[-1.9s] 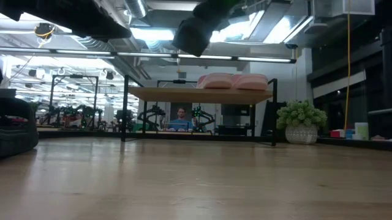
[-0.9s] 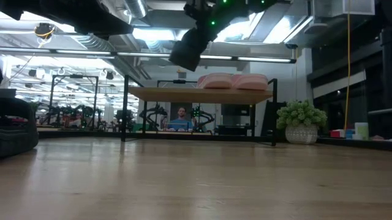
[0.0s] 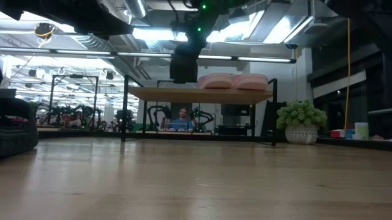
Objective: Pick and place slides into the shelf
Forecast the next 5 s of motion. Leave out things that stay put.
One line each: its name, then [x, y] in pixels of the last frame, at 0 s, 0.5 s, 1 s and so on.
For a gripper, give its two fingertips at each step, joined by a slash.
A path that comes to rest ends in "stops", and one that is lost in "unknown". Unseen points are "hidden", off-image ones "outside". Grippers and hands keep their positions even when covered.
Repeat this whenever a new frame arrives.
black slide sandal: [184, 68] [183, 73] [183, 76] [181, 75] [181, 76] [181, 78] [183, 80] stops
robot's right gripper: [186, 59]/[186, 59] [186, 65]/[187, 65] [187, 68]/[187, 68] [184, 66]/[184, 65] [184, 68]/[184, 68] [183, 72]/[183, 72] [186, 74]/[186, 74] [186, 76]/[186, 76] [185, 77]/[186, 75] [185, 77]/[186, 74] [184, 62]/[186, 59]

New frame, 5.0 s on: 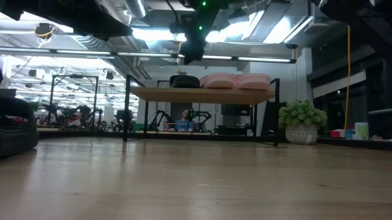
robot's left gripper: [131, 32]/[131, 32] [131, 32]/[131, 32] [131, 33]/[131, 33] [132, 30]/[132, 30] [135, 20]/[135, 20] [139, 19]/[139, 19] [119, 45]/[119, 45] [67, 22]/[67, 22] [42, 43]/[42, 43] [32, 42]/[32, 42] [1, 46]/outside
robot's right gripper: [184, 62]/[186, 59] [201, 25]/[201, 25] [215, 56]/[215, 56] [228, 58]/[229, 58] [237, 51]/[237, 51] [239, 55]/[239, 55] [245, 71]/[245, 71] [245, 78]/[245, 78] [243, 81]/[243, 81] [245, 85]/[245, 85] [245, 85]/[245, 85]

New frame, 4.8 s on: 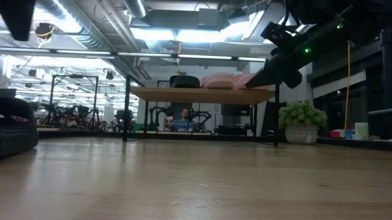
robot's left gripper: [22, 41]/[22, 41] outside outside outside outside outside outside outside outside outside outside

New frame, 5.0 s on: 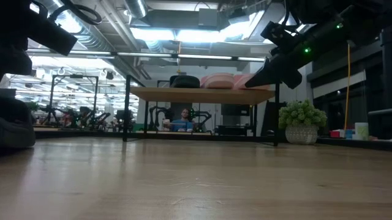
black slide sandal: [12, 123] [36, 100] [60, 76] [103, 53] [149, 37] [148, 46] [155, 56] [158, 68] [158, 71] [156, 69] [154, 67]
robot's left gripper: outside [4, 81]/[4, 81] [62, 71]/[62, 71] [138, 29]/[138, 29] [152, 22]/[152, 22] [147, 34]/[147, 34] [157, 43]/[157, 43] [155, 55]/[155, 55] [155, 61]/[155, 61] [156, 57]/[156, 57] [153, 55]/[153, 55]

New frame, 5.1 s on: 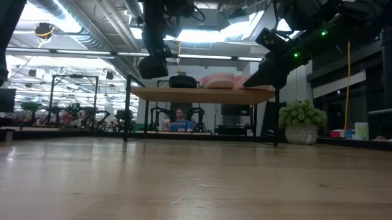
black slide sandal: [153, 67] [157, 73] [156, 74] [154, 77] [153, 79] [154, 79] [155, 78] stops
robot's left gripper: [152, 55]/[152, 55] [155, 62]/[155, 62] [155, 63]/[155, 63] [155, 68]/[155, 68] [155, 73]/[155, 73] [157, 72]/[158, 76] [159, 67]/[161, 73] [159, 56]/[160, 63] [161, 55]/[162, 61] [156, 59]/[158, 65] [155, 62]/[156, 66]

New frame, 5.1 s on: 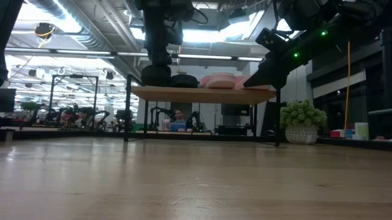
black slide sandal: [184, 81] [184, 81] [187, 82] [191, 82] [192, 82] [191, 82] [190, 81] [191, 81] [194, 82] stops
black slide sandal: [156, 75] [157, 74] [160, 75] [164, 78] [164, 79] [163, 80] [162, 81] [162, 81] stops
wooden shelf with black frame: [203, 108] [203, 108] [206, 108] [212, 108] stops
pink slide sandal: [218, 81] [219, 81] [221, 81] [226, 81] stops
pink slide sandal: [252, 82] [253, 82] [255, 82] [260, 82] stops
robot's left gripper: [156, 62]/[157, 66] [158, 64]/[158, 64] [164, 68]/[164, 68] [166, 72]/[166, 73] [166, 78]/[166, 78] [164, 85]/[164, 85] [162, 89]/[162, 90] [163, 91]/[163, 91] [166, 84]/[167, 85] [172, 65]/[174, 68] [172, 38]/[174, 40]

